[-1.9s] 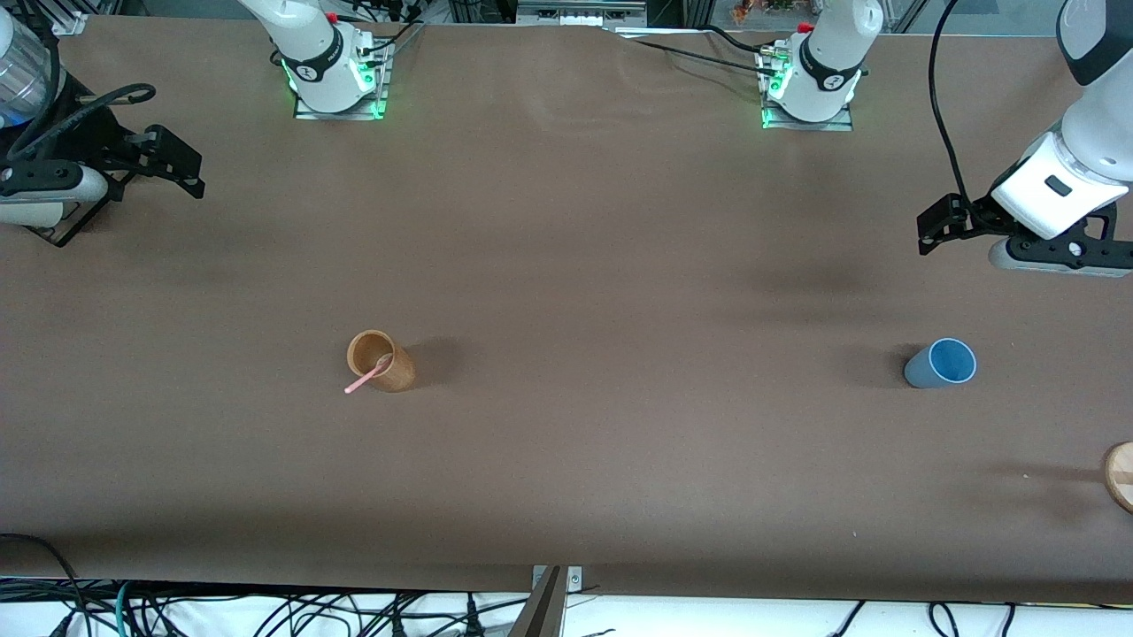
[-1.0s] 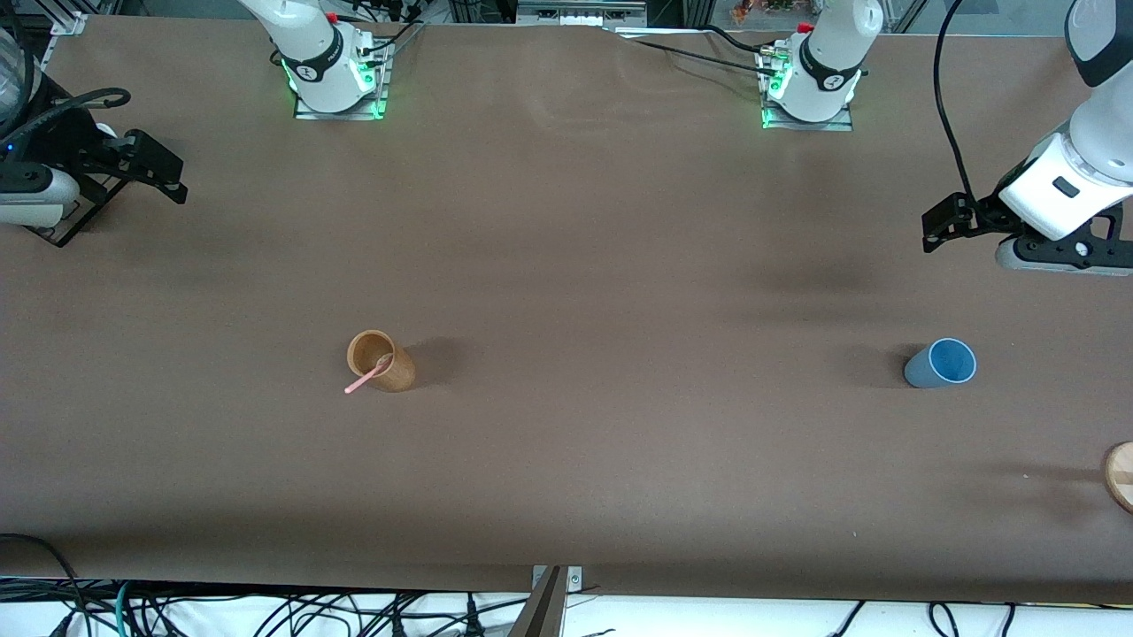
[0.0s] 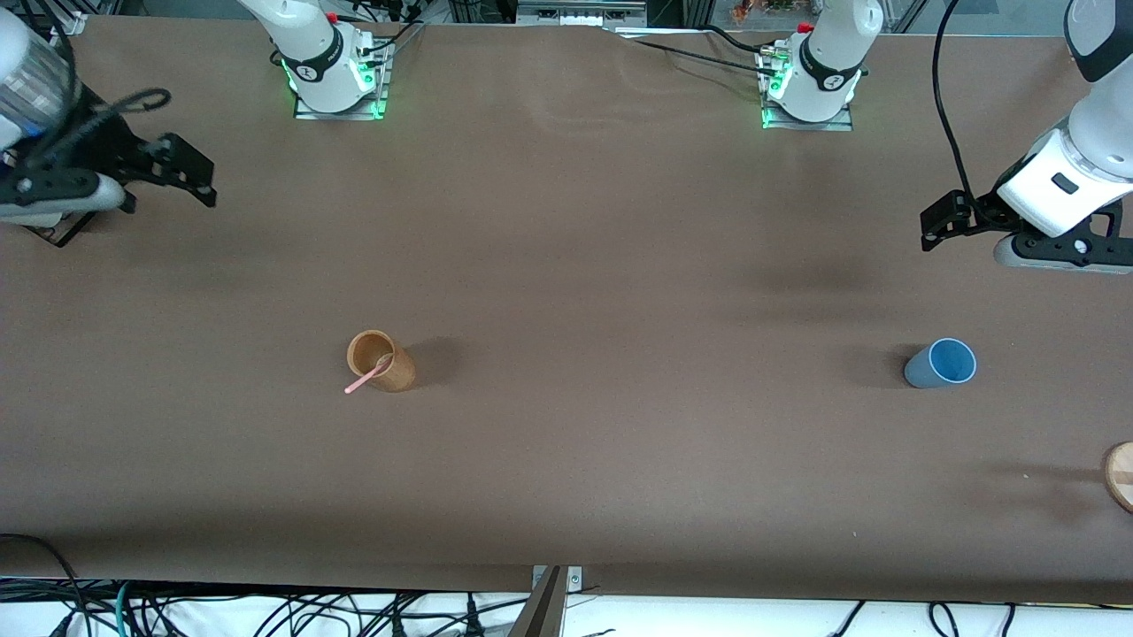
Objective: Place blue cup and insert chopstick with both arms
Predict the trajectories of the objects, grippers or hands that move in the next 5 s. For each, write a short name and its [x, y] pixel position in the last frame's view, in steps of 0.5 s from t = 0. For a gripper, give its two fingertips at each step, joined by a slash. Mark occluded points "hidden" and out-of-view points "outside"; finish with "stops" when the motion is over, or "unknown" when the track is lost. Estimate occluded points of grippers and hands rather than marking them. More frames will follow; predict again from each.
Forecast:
blue cup: [940, 363] [940, 363] [940, 363] [940, 363] [940, 363] [940, 363] [938, 363] [933, 361] [888, 350] [774, 327] [664, 300]
pink chopstick: [368, 375] [368, 375] [368, 375] [368, 375] [367, 375] [366, 374] [342, 346] [324, 311] [361, 272] [431, 250] [446, 257]
robot's left gripper: [926, 244]/[997, 249] [924, 243]/[995, 249] [922, 242]/[993, 248] [922, 245]/[992, 250] [970, 297]/[1036, 300] [973, 353]/[1028, 362] [942, 359]/[979, 366] [953, 364]/[956, 365] [927, 358]/[930, 358] [785, 325]/[788, 325] [680, 302]/[683, 301]
robot's right gripper: [138, 209]/[212, 204] [235, 304]/[299, 294] [290, 369]/[345, 360] [322, 389]/[369, 381] [343, 389]/[364, 386] [354, 388]/[359, 387] [335, 377]/[341, 376] [297, 321]/[303, 320] [336, 281]/[344, 279] [431, 253]/[438, 252] [431, 262]/[439, 261]

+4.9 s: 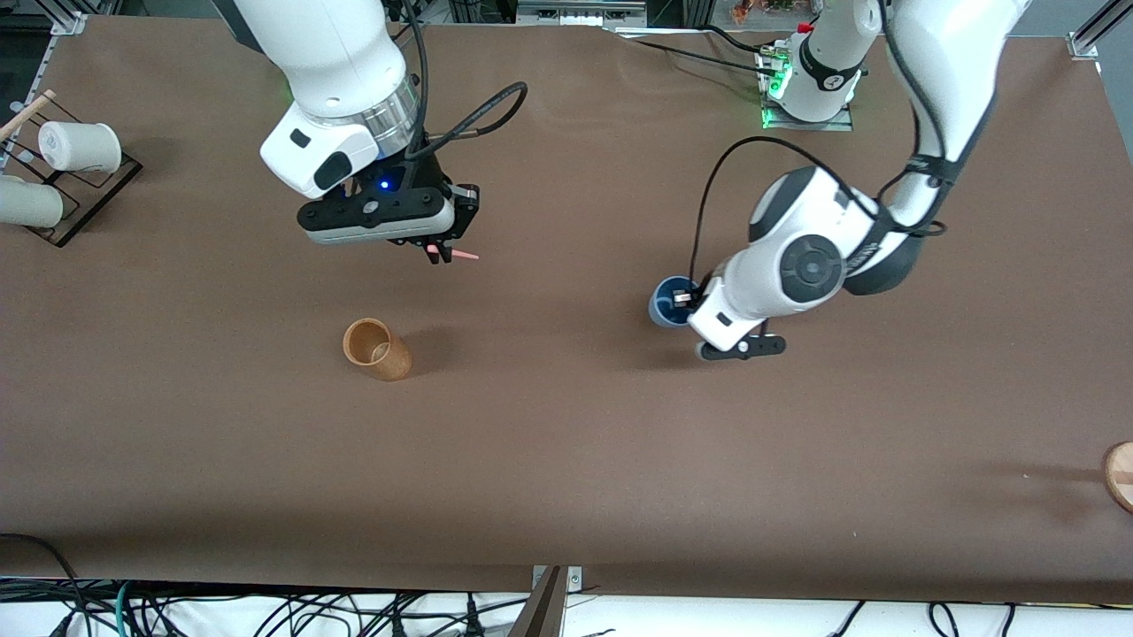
blue cup: [673, 303] [630, 289] stops
pink chopstick: [453, 253] [420, 270] [426, 265] [461, 249] [532, 231] [589, 247] [617, 264] [628, 276] [626, 291] stops
robot's left gripper: [692, 301]/[694, 300] [644, 286]/[647, 286] [637, 291]/[655, 290] [664, 293]/[720, 289] [782, 302]/[847, 302] [872, 271]/[941, 274] [906, 233]/[975, 235] stops
robot's right gripper: [437, 259]/[445, 258] [399, 277]/[406, 277] [403, 274]/[411, 273] [443, 253]/[451, 252] [534, 235]/[541, 235] [592, 256]/[598, 257] [616, 269]/[622, 270] [625, 271]/[633, 271] [612, 275]/[643, 279] [491, 267]/[558, 276] [253, 261]/[329, 260]

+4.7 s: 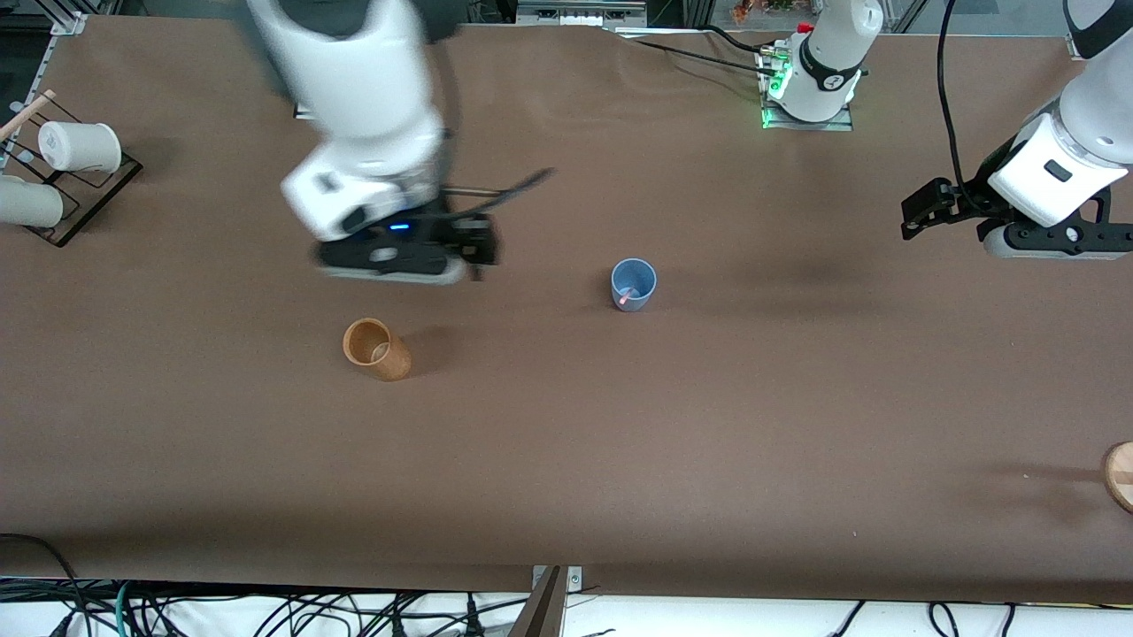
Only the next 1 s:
robot's right gripper: [406, 269]/[477, 275] [214, 245]/[291, 242] [136, 204]/[212, 198]

